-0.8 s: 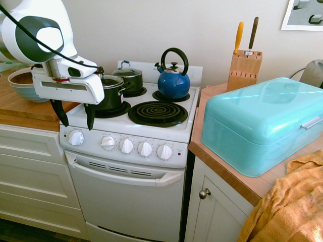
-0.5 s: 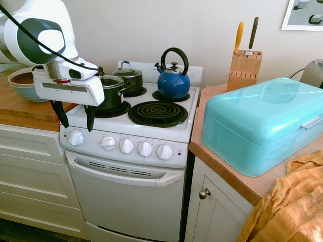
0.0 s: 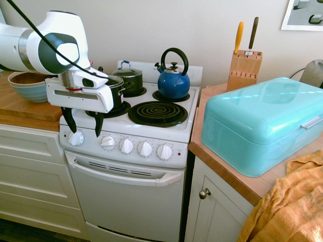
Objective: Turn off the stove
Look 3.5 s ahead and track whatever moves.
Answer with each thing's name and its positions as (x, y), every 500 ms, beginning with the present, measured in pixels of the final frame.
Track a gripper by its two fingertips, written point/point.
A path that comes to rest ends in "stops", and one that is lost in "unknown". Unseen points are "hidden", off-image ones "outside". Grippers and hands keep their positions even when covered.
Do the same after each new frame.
robot gripper: (75, 133)/(97, 137) (82, 135)/(99, 138) (88, 137)/(101, 139) (96, 140)/(101, 142) (102, 141)/(105, 142) (107, 142)/(109, 142) (110, 146)/(111, 146) (111, 151)/(112, 151)

